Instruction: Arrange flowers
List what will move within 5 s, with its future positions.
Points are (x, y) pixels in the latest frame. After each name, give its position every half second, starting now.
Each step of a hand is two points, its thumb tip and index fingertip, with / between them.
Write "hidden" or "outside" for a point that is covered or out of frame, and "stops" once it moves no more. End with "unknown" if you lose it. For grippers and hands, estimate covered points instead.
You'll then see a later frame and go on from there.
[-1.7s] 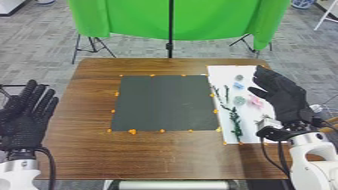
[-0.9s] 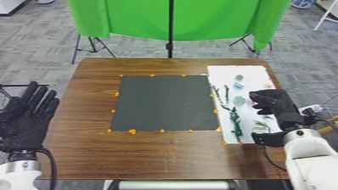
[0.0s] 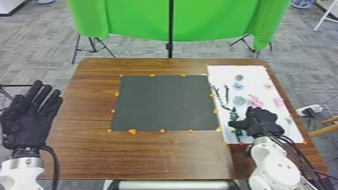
leafy green sprig: (236, 125) (238, 123) (242, 122) (242, 117) (202, 101) (162, 106) (151, 111) (141, 116) (141, 117) (138, 117) (137, 118)
left hand: (18, 96)/(39, 82) (19, 98)/(39, 84) (16, 102)/(37, 88) (7, 110)/(29, 96) (10, 111)/(32, 98) (23, 109)/(44, 96) (37, 100)/(57, 90) (37, 101)/(56, 90) (32, 106)/(52, 94) (41, 103)/(60, 92) (36, 107)/(55, 96)
right hand: (229, 124)/(248, 110) (234, 124)/(246, 110) (241, 125)/(248, 113) (241, 119)/(247, 113) (201, 101)/(207, 95) (160, 102)/(166, 97) (147, 108)/(153, 102) (142, 108)/(150, 100) (144, 114)/(157, 100) (132, 124)/(142, 108) (150, 108)/(163, 94)

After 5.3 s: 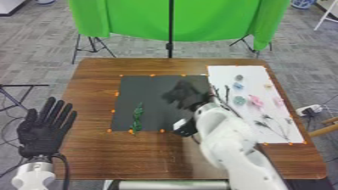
thin branching sprig with yellow-green buds: (275, 127) (275, 127) (275, 127) (275, 126) (253, 114) (225, 99) (199, 100) (172, 111) (160, 116) stops
left hand: (32, 110)/(52, 98) (24, 111)/(44, 97) (24, 111)/(45, 98) (27, 112)/(48, 99) (30, 112)/(51, 99) (34, 111)/(54, 98) (43, 108)/(63, 97) (58, 104)/(77, 94) (66, 102)/(85, 94) (67, 103)/(86, 95) (63, 106)/(81, 97)
right hand: (163, 97)/(177, 84) (254, 98)/(268, 88) (271, 122)/(290, 111) (275, 126)/(285, 117) (254, 115)/(262, 108) (228, 102)/(234, 94) (199, 103)/(205, 95) (170, 113)/(176, 105) (156, 116)/(163, 107) (153, 113)/(162, 101) (173, 107)/(184, 93)

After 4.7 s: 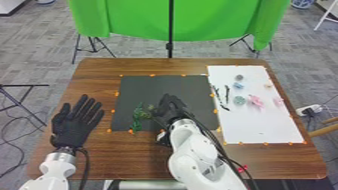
dark forked twig: (222, 97) (222, 97) (222, 97) (221, 97) (220, 97) (212, 95) (200, 99) (187, 112) (185, 115) stops
left hand: (67, 104)/(85, 96) (60, 107)/(79, 98) (54, 111)/(73, 100) (56, 111)/(76, 101) (59, 110)/(79, 101) (60, 111)/(80, 101) (61, 111)/(81, 102) (61, 110)/(81, 101) (60, 111)/(79, 102) (58, 112)/(78, 103) (59, 113)/(78, 105)
right hand: (152, 112)/(162, 99) (187, 103)/(199, 89) (222, 94)/(236, 80) (219, 94)/(229, 82) (216, 94)/(222, 84) (209, 96)/(213, 84) (199, 101)/(203, 89) (187, 110)/(193, 100) (182, 115)/(189, 104) (180, 118)/(186, 105) (180, 119)/(187, 107)

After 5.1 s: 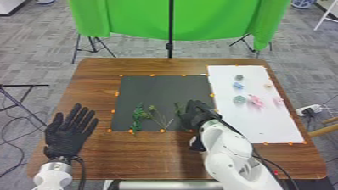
round teal flower: (239, 100) (239, 100) (239, 100) (239, 100) hidden hidden hidden hidden (189, 86) hidden hidden
left hand: (59, 113)/(78, 105) (57, 116)/(76, 106) (57, 116)/(76, 107) (57, 116)/(76, 107) (57, 116)/(75, 107) (55, 116)/(74, 106) (55, 116)/(74, 106) (53, 116)/(72, 106) (48, 117)/(67, 106) (49, 111)/(68, 100) (52, 103)/(71, 93)
right hand: (181, 119)/(187, 107) (183, 118)/(188, 105) (181, 117)/(188, 105) (180, 117)/(189, 105) (195, 111)/(203, 98) (222, 101)/(227, 87) (231, 101)/(234, 88) (221, 101)/(222, 91) (198, 92)/(197, 82) (149, 98)/(145, 89) (112, 109)/(106, 101)

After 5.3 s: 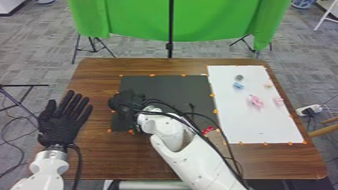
large pink flower: (256, 101) (256, 101) (256, 101) (256, 101) (256, 101) (245, 97) (203, 90) (171, 90) (155, 95) (142, 99) (143, 100)
left hand: (52, 101)/(71, 91) (52, 105)/(71, 95) (51, 109)/(70, 99) (48, 112)/(67, 101) (46, 113)/(65, 103) (47, 113)/(67, 103) (48, 114)/(68, 104) (51, 112)/(71, 102) (55, 107)/(74, 96) (58, 103)/(78, 92) (57, 105)/(76, 95)
right hand: (116, 111)/(110, 103) (131, 104)/(126, 91) (145, 97)/(143, 78) (201, 98)/(205, 81) (253, 104)/(260, 90) (244, 103)/(247, 92) (207, 93)/(205, 83) (175, 92)/(171, 82) (158, 97)/(153, 86) (145, 100)/(139, 88) (155, 88)/(150, 73)

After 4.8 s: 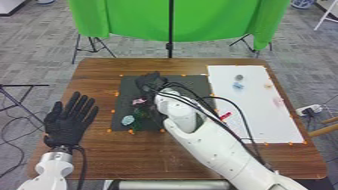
small pale pink flower: (278, 101) (278, 101) (278, 101) hidden hidden hidden hidden hidden hidden hidden (151, 113)
left hand: (58, 103)/(77, 93) (55, 108)/(74, 98) (51, 109)/(69, 99) (53, 110)/(71, 101) (54, 111)/(72, 102) (55, 112)/(73, 102) (59, 109)/(76, 100) (63, 105)/(81, 96) (63, 104)/(81, 96) (63, 106)/(81, 97) (62, 107)/(79, 98)
right hand: (145, 98)/(137, 83) (170, 73)/(170, 57) (267, 82)/(271, 69) (274, 100)/(275, 90) (245, 106)/(243, 97) (192, 104)/(187, 95) (151, 107)/(143, 98) (146, 113)/(138, 105) (146, 116)/(138, 108) (151, 115)/(141, 106) (165, 105)/(157, 94)

